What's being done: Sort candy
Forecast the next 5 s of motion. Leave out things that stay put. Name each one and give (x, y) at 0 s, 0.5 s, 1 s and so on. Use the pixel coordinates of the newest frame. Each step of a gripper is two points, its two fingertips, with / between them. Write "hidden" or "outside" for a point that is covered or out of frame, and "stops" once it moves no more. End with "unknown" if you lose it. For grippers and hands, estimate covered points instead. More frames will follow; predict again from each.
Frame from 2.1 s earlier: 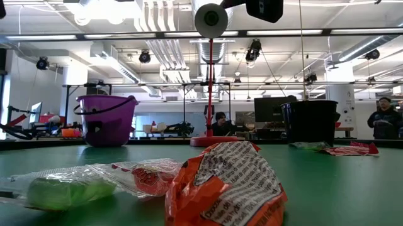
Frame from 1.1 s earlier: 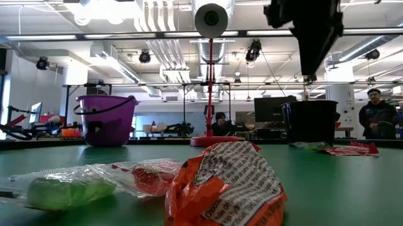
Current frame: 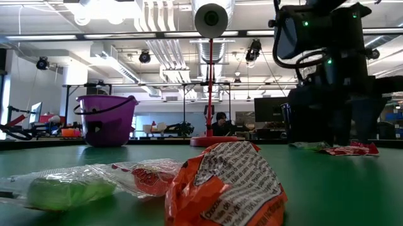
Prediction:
flat red candy packet: (351, 149) (353, 149) (346, 149) (339, 143) (318, 109) (297, 81) (292, 69) (286, 63) (262, 56) (242, 47) (218, 34)
robot's left gripper: outside (88, 12)/(86, 10) (88, 9)/(87, 7) (87, 8)/(86, 6) (86, 8)/(85, 5) (91, 4)/(91, 2) outside outside (87, 16)/(92, 17) (85, 19)/(94, 16) (118, 16)/(124, 9)
robot's right gripper: (349, 146)/(366, 142) (357, 160)/(375, 156) (365, 176)/(369, 175) (350, 150)/(351, 150) (327, 115)/(327, 115) (298, 82)/(298, 82) (295, 70)/(295, 70) (297, 68)/(297, 68) (266, 60)/(266, 60) (243, 47)/(244, 47) (220, 39)/(220, 39)

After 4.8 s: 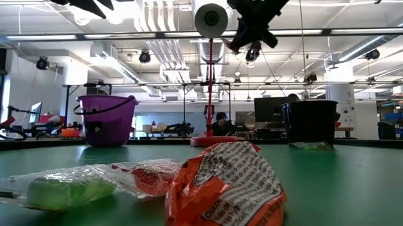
flat red candy packet: (229, 45) (201, 18) (182, 6) (178, 5) (177, 6) (176, 8) (176, 9) (175, 12) (172, 20) (140, 40) (112, 56)
robot's left gripper: (106, 17)/(113, 12) (138, 3)/outside outside outside (172, 13)/(176, 3) (178, 11)/(178, 9) (179, 13)/(179, 13) (179, 16)/(179, 16) (177, 18)/(177, 18) (141, 41)/(141, 41) (110, 58)/(110, 58)
robot's right gripper: (231, 49)/(231, 49) (202, 22)/(203, 22) (179, 6)/(179, 7) (176, 6)/(176, 7) (176, 7)/(176, 7) (177, 8)/(177, 8) (178, 11)/(179, 11) (178, 15)/(178, 15) (175, 12)/(180, 17) (203, 25)/(207, 30) (218, 36)/(222, 41)

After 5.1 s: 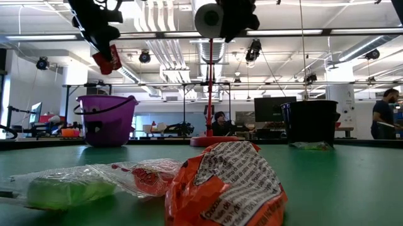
small orange wrapped candy: hidden hidden hidden hidden hidden hidden hidden hidden (399, 69) (352, 36) (331, 44)
robot's left gripper: (109, 59)/(109, 59) (108, 60)/(111, 62) (117, 57)/(120, 57) (112, 66)/(114, 66) (115, 61)/(118, 61) (118, 59)/(121, 58) (118, 59)/(121, 58) (118, 59)/(121, 58) (118, 59)/(121, 58) (123, 55)/(126, 55) (128, 55)/(132, 54)
robot's right gripper: (222, 38)/(226, 42) (248, 47)/(253, 50) (281, 66)/(286, 66) (370, 83)/(377, 79) outside outside outside outside outside (344, 39)/(344, 39) (324, 44)/(324, 44)

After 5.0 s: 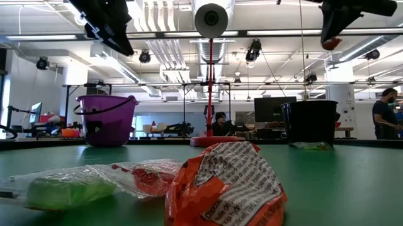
small orange wrapped candy: (331, 44) (331, 54) (313, 69) (309, 82) hidden hidden hidden hidden hidden hidden hidden
robot's left gripper: (128, 55)/(132, 54) (141, 63)/(145, 63) (142, 61)/(145, 61) (139, 59)/(143, 60) (136, 53)/(141, 53) (127, 39)/(132, 41) (121, 35)/(126, 37) (119, 39)/(124, 41) stops
robot's right gripper: (324, 44)/(324, 44) (324, 53)/(324, 53) (313, 68)/(315, 68) (307, 80)/(310, 80) (292, 64)/(295, 65) (291, 69)/(294, 69) (285, 71)/(287, 72) (287, 80)/(289, 81) (289, 93)/(291, 95) (242, 113)/(245, 115) (230, 109)/(233, 112)

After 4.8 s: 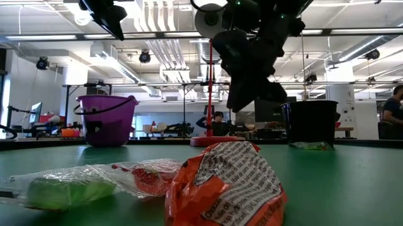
robot's right gripper: (230, 109)/(234, 112) (242, 117)/(245, 120) (237, 115)/(240, 118) (236, 115)/(239, 118) (229, 120)/(232, 122) (215, 110)/(218, 113) (214, 108)/(217, 111) (214, 110)/(217, 113) (215, 113)/(218, 116) (210, 110)/(227, 125) (203, 102)/(222, 119)

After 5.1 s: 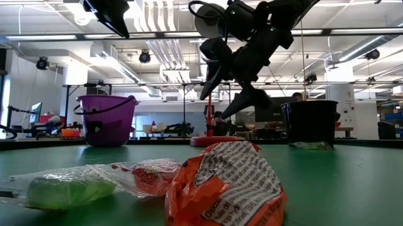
green candy in clear wrapper: (312, 146) (312, 146) (312, 146) (312, 146) (312, 146) (312, 146) (312, 146) (313, 146) (314, 146) (314, 144) (268, 98)
robot's right gripper: (202, 100)/(221, 118) (198, 96)/(217, 113) (199, 97)/(216, 113) (195, 96)/(213, 111) (255, 129)/(266, 132) (299, 146)/(308, 142) (313, 147)/(320, 141) (323, 149)/(328, 141) (327, 155)/(330, 151) (330, 156)/(330, 156) (276, 106)/(276, 106)

